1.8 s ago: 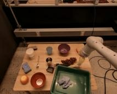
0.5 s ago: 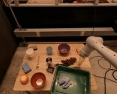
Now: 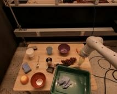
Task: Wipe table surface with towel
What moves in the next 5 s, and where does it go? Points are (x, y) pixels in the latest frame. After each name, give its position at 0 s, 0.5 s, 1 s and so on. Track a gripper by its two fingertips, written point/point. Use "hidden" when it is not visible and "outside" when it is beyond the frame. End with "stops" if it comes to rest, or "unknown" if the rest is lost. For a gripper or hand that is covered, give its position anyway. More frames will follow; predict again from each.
robot's right gripper: (78, 64)/(78, 54) (78, 65)/(77, 54) (79, 70)/(76, 56) (80, 77)/(75, 63) (80, 82)/(74, 67) (76, 86)/(69, 71) (72, 88)/(64, 73) (70, 87)/(62, 74) (70, 86)/(61, 74) (70, 87)/(62, 75) (71, 87)/(63, 75)

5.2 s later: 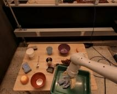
blue-gray towel: (65, 82) (65, 83) (65, 83) (65, 83) (65, 83) (65, 83) (65, 83) (65, 83) (66, 84) (66, 85) (66, 85)
robot's right gripper: (70, 87)/(63, 76) (68, 84)/(65, 80) (66, 82)/(66, 81) (66, 81)/(65, 80) (69, 84)/(62, 76) (71, 85)/(63, 74) (72, 85)/(64, 75) (71, 86)/(63, 76) (69, 85)/(63, 79) (66, 83)/(65, 82) (66, 82)/(65, 81)

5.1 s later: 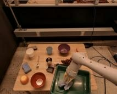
blue-gray towel: (66, 85) (68, 77) (71, 69) (77, 61) (84, 56) (84, 54) (84, 51) (84, 52) (83, 54) (82, 56) (82, 58)
robot's right gripper: (66, 82)/(65, 81) (65, 79)/(64, 78) (67, 70)/(66, 69) (79, 58)/(78, 57) (85, 54)/(85, 53) (85, 53)/(85, 53) (85, 49)/(84, 49) (85, 52)/(85, 52) (83, 53)/(83, 52) (82, 53)/(82, 53) (82, 56)/(82, 55)

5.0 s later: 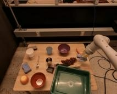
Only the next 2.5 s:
blue-gray towel: (82, 58) (79, 59) (78, 60) (79, 61) (81, 59) (83, 58)
robot's right gripper: (82, 56)/(82, 55) (78, 57)/(77, 56) (76, 58)/(76, 58) (80, 60)/(79, 60) (83, 58)/(83, 58) (82, 56)/(82, 56)

